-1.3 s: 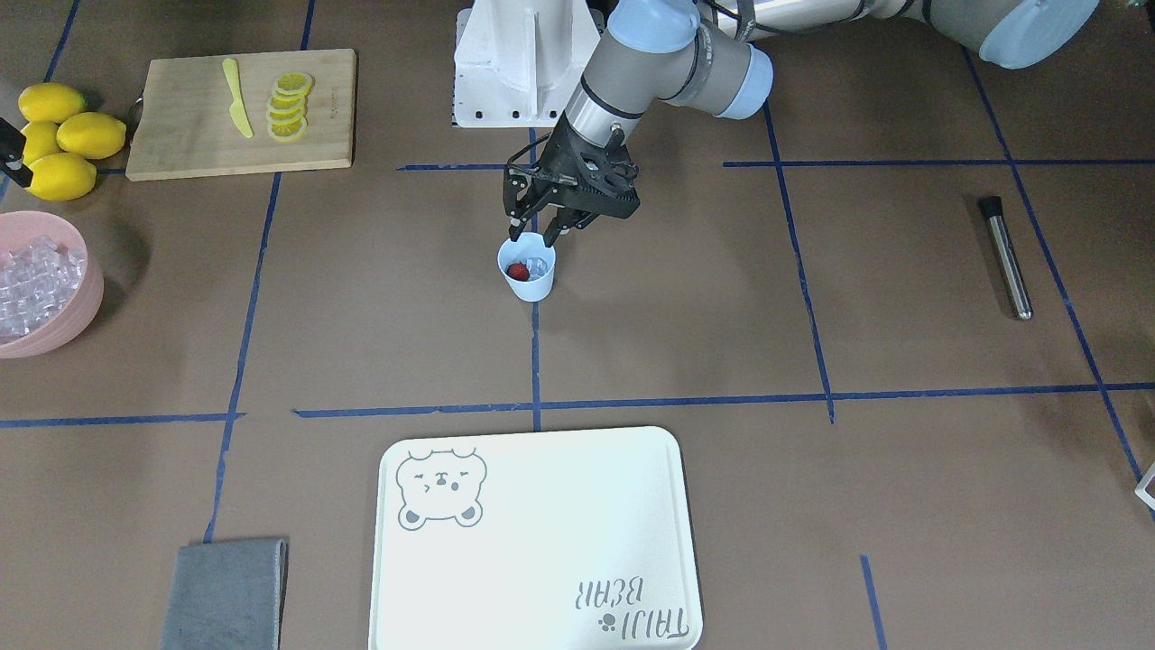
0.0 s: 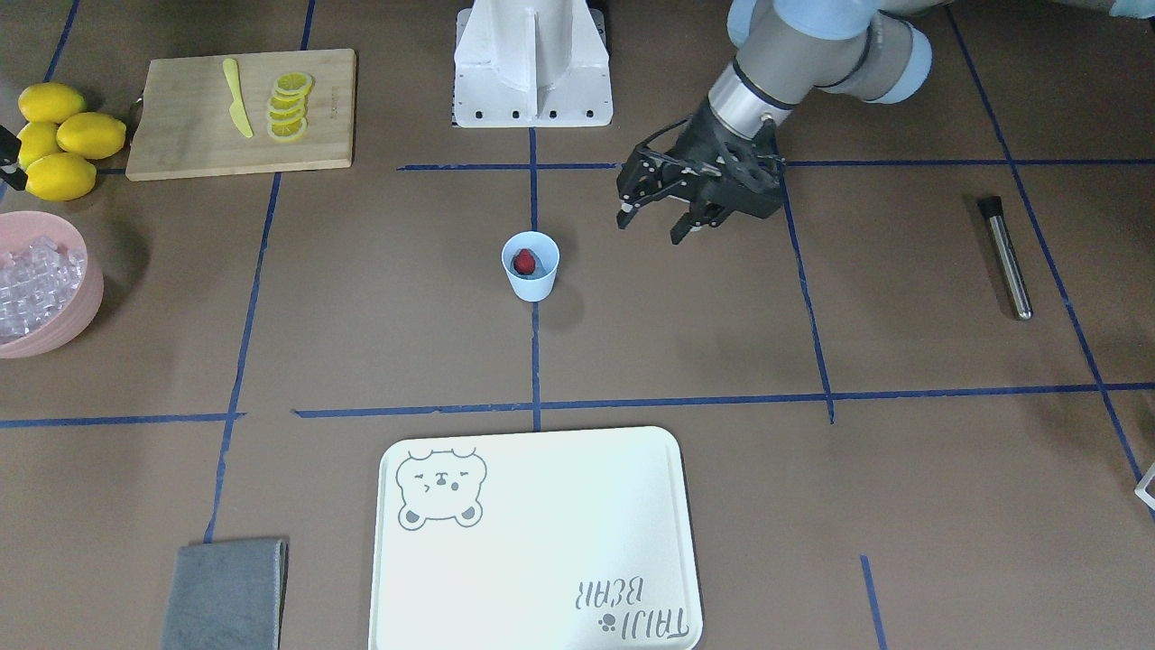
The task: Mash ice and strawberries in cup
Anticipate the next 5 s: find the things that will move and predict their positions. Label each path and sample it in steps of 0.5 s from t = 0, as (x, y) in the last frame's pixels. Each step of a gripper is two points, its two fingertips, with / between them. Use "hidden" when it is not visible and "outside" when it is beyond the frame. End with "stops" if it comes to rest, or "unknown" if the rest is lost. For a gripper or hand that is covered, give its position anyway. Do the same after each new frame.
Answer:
steel muddler with black tip: (1005, 256) (1005, 256) (1005, 256) (1005, 256) (1005, 256) (1005, 256) (1005, 256) (1005, 256) (1005, 256) (996, 252) (946, 241)
robot's left gripper: (670, 241)/(620, 226) (834, 261)/(785, 247) (1003, 275)/(951, 262) (1080, 295)/(1028, 290) (1080, 299)/(1031, 301) (1066, 301)/(1018, 300) (1049, 301)/(1003, 299) (1040, 300)/(995, 298) (1035, 300)/(993, 298) (1019, 301)/(999, 299) (976, 286)/(959, 282)
robot's right gripper: (12, 187)/outside outside outside outside stops

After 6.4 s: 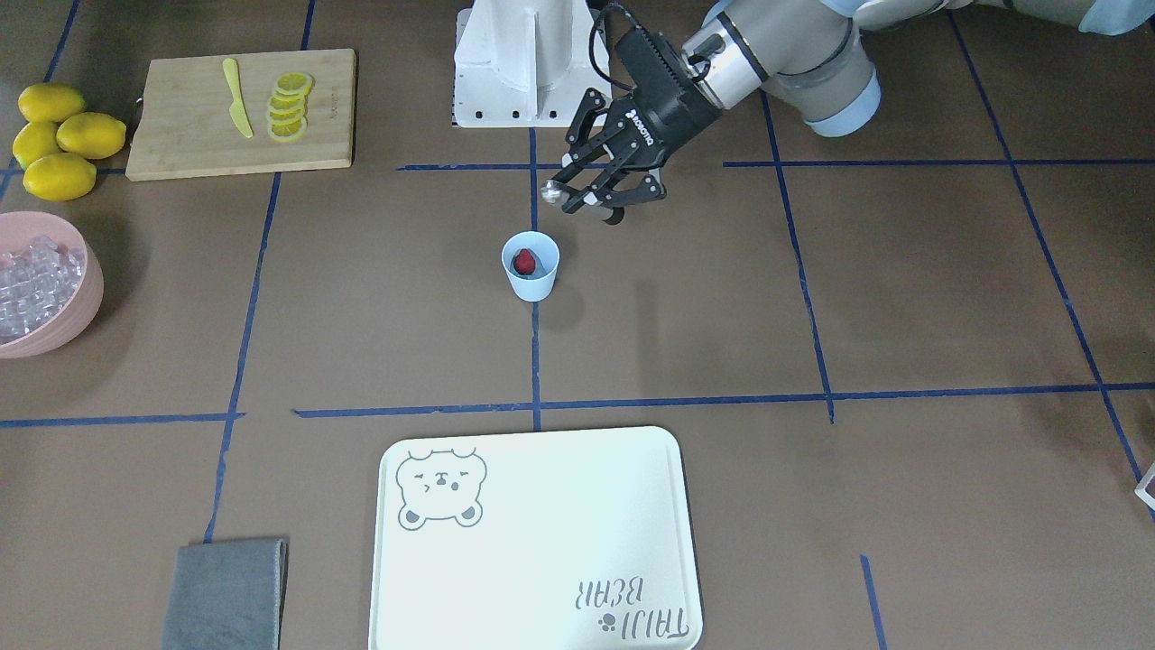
steel muddler with black tip: (581, 204) (553, 208) (525, 211) (511, 216) (512, 221) (512, 226) (514, 212) (516, 193) (542, 184) (669, 220) (797, 256)
robot's left gripper: (566, 210)/(554, 190) (502, 198)/(488, 180) (504, 194)/(489, 176) (503, 195)/(488, 178) (505, 209)/(491, 193) (502, 211)/(489, 195) (501, 209)/(488, 193) (497, 174)/(483, 157) (527, 160)/(511, 143) (630, 193)/(611, 180) (804, 265)/(781, 255)

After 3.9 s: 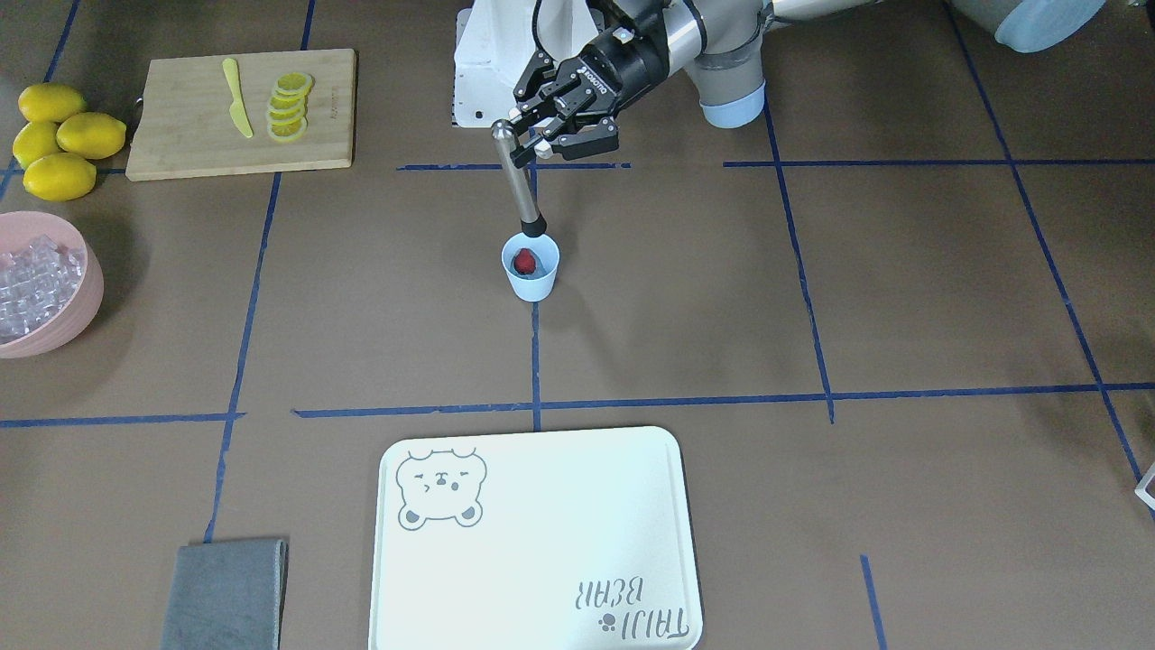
steel muddler with black tip: (518, 177) (646, 213) (773, 250) (857, 255) (927, 250) (997, 245) (1018, 246) (1019, 249) stops
robot's left gripper: (512, 160)/(497, 144) (608, 181)/(589, 167) (770, 254)/(748, 244) (946, 279)/(922, 269) (1015, 270)/(992, 267) (1035, 283)/(1013, 283) (1040, 294)/(1019, 296) (1043, 295)/(1023, 298) (1044, 295)/(1024, 298) (1045, 296)/(1025, 298) (1062, 291)/(1012, 298)

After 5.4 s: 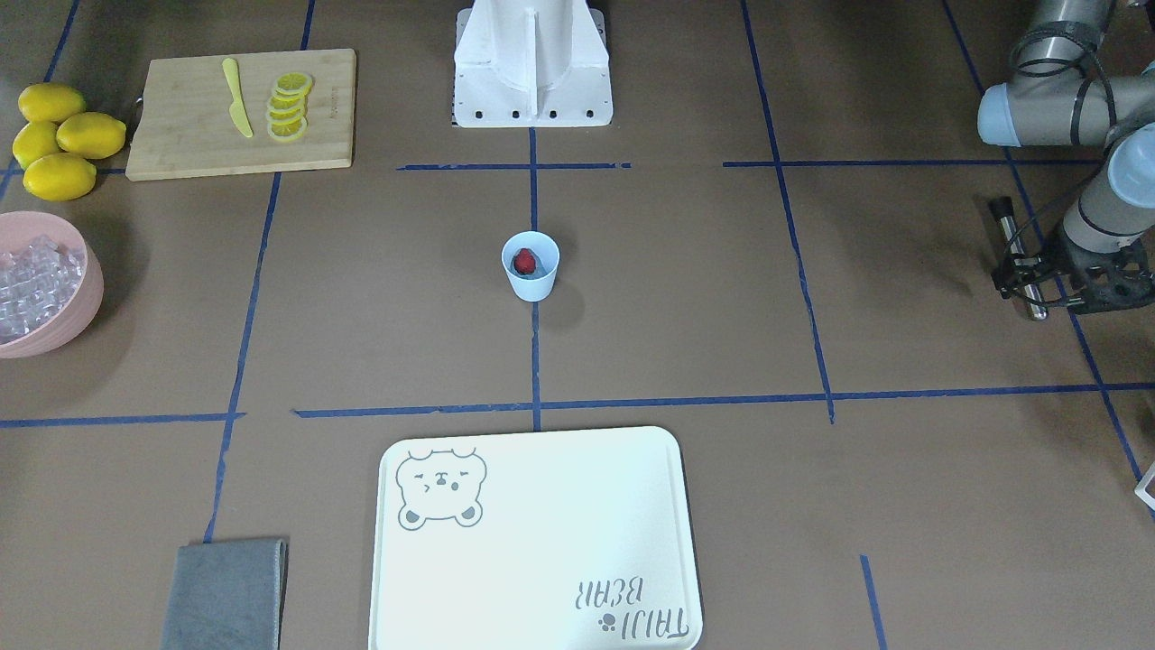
robot's left gripper: (1071, 283)/(1005, 290) (1141, 246)/(1075, 244) outside/(1153, 202) outside/(1153, 175) stops

